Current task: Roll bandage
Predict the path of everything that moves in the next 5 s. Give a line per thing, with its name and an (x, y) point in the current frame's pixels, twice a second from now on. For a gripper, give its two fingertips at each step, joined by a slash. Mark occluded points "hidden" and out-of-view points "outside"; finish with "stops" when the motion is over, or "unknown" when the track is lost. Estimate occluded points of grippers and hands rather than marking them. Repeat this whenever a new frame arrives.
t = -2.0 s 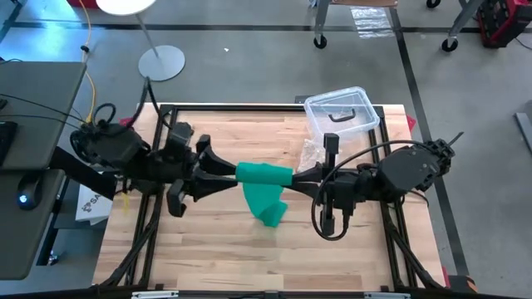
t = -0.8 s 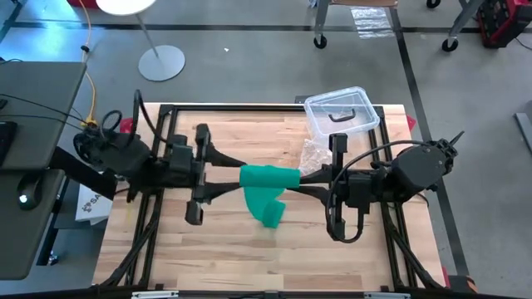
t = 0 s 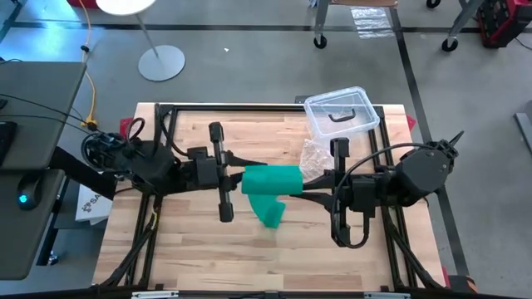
robot's left gripper: (267, 164)/(267, 165) (249, 143)/(249, 143) (261, 144)/(261, 144) (272, 158)/(272, 158) (258, 156)/(258, 172) (259, 158)/(257, 184) (258, 152)/(262, 181) (256, 168)/(257, 169) (264, 155)/(264, 155) (261, 158)/(260, 175) (250, 166)/(249, 185)
robot's right gripper: (291, 192)/(291, 192) (296, 200)/(296, 200) (298, 208)/(298, 208) (300, 200)/(300, 200) stops

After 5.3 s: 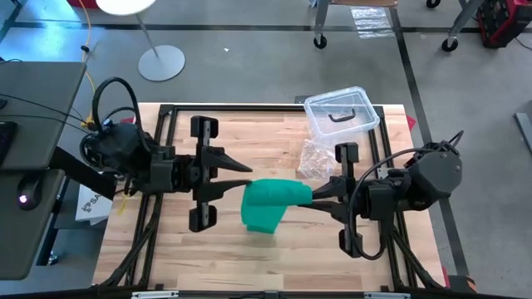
green bandage: (272, 201) (272, 201) (273, 201) (274, 200) (273, 193) (271, 191) (269, 192) (267, 193) (265, 190) (264, 188) (259, 188)
robot's left gripper: (253, 173)/(253, 181) (243, 162)/(243, 168) (250, 167)/(246, 195) (267, 170)/(267, 192) (265, 167)/(265, 168) (266, 163)/(266, 164) (255, 165)/(255, 165) (257, 169)/(258, 171) (269, 148)/(271, 157) (266, 146)/(267, 146) (247, 134)/(250, 147)
robot's right gripper: (299, 201)/(299, 201) (298, 201)/(298, 201) (298, 202)/(298, 202) (298, 202)/(298, 201) (298, 202)/(298, 202) (297, 208)/(297, 208) (296, 210)/(296, 209) (288, 197)/(287, 196) (282, 204)/(282, 204) (282, 211)/(282, 210) (283, 214)/(283, 214)

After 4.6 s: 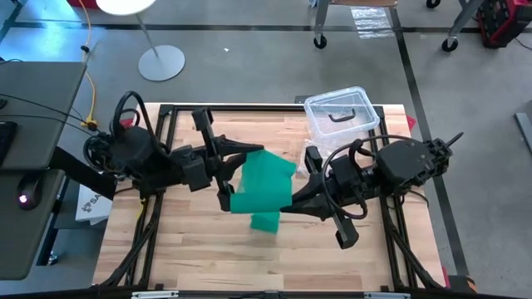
green bandage: (263, 188) (258, 189) (257, 197) (260, 202) (261, 207) (261, 208) (261, 207) (262, 205) (259, 200) stops
robot's left gripper: (265, 145)/(265, 146) (242, 130)/(245, 146) (241, 142)/(243, 164) (235, 133)/(238, 159) (229, 152)/(228, 180) (238, 181)/(234, 211) (252, 188)/(251, 210) (255, 185)/(255, 186) (245, 174)/(245, 174) (242, 176)/(242, 176) (243, 189)/(243, 189)
robot's right gripper: (282, 211)/(282, 211) (284, 215)/(283, 214) (284, 215)/(284, 214) (284, 214)/(284, 214) (283, 211)/(283, 211) (283, 211)/(283, 210) (283, 211)/(283, 211) (285, 215)/(285, 214) (284, 215)/(284, 215) (283, 210)/(283, 210) (276, 184)/(276, 184)

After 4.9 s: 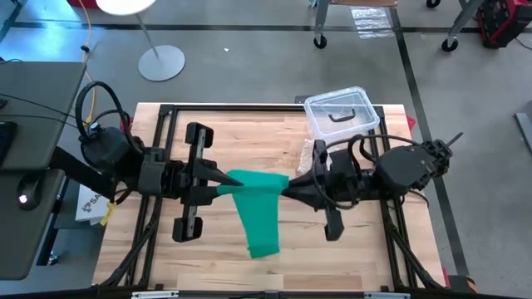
green bandage: (257, 202) (256, 198) (253, 193) (253, 195) (256, 198) (259, 195) (262, 193) (270, 186) (268, 183) stops
robot's left gripper: (242, 189)/(242, 189) (252, 176)/(252, 176) (254, 153)/(254, 153) (250, 154)/(250, 155) (237, 151)/(241, 168) (219, 148)/(222, 167) (238, 137)/(244, 160) (221, 131)/(225, 155) (241, 160)/(244, 182) (244, 151)/(247, 169) (241, 159)/(243, 176)
robot's right gripper: (278, 188)/(278, 188) (276, 205)/(276, 204) (278, 211)/(278, 211) (278, 205)/(278, 205) (280, 201)/(280, 201) (283, 196)/(283, 195) (288, 189)/(288, 188) (297, 180)/(297, 180) (291, 173)/(290, 172) stops

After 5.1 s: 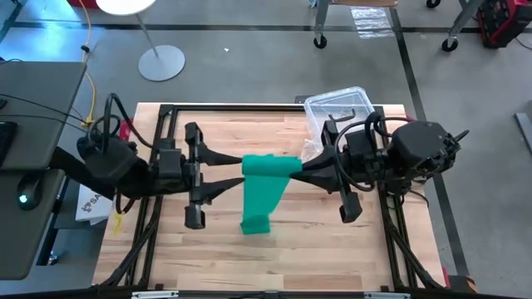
green bandage: (267, 183) (269, 183) (271, 180) (265, 176) (260, 172) (255, 170) (257, 179) (260, 172) (267, 165) (272, 166) (275, 170)
robot's left gripper: (244, 161)/(246, 178) (256, 164)/(256, 181) (262, 159)/(262, 166) (255, 163)/(255, 163) (234, 144)/(234, 144) (228, 147)/(228, 148) (231, 163)/(231, 164) (234, 181)/(234, 182) stops
robot's right gripper: (290, 173)/(290, 173) (291, 172)/(291, 172) (290, 172)/(290, 171) (294, 179)/(292, 163) (296, 177)/(295, 156) (269, 160)/(273, 140) (259, 161)/(262, 142) (265, 131)/(266, 130) (279, 122)/(280, 121) (266, 116)/(269, 110) (294, 133)/(301, 115)

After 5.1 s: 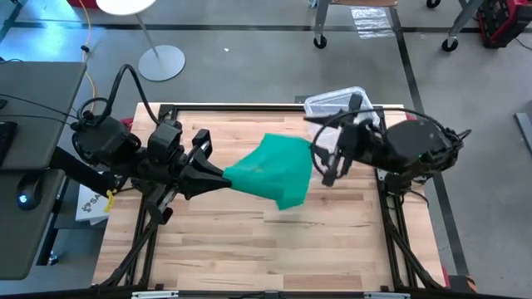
green bandage: (276, 170) (271, 178) (266, 186) (263, 190) (265, 185) (268, 177) (267, 173) (267, 178) (260, 177) stops
robot's left gripper: (233, 183)/(232, 184) (232, 180)/(231, 181) (231, 179)/(230, 180) (232, 176)/(231, 177) (232, 175)/(232, 176) (231, 183)/(230, 184) (232, 187)/(232, 188) (231, 180)/(231, 181) (225, 164)/(224, 165) (232, 165)/(232, 167) (233, 167)/(232, 169)
robot's right gripper: (296, 140)/(303, 122) (312, 133)/(319, 116) (312, 163)/(313, 142) (295, 185)/(296, 161) (280, 163)/(283, 148) (286, 134)/(286, 134) (286, 126)/(286, 126) (280, 145)/(280, 145) (281, 188)/(280, 172) (303, 189)/(302, 168) (293, 164)/(296, 145)

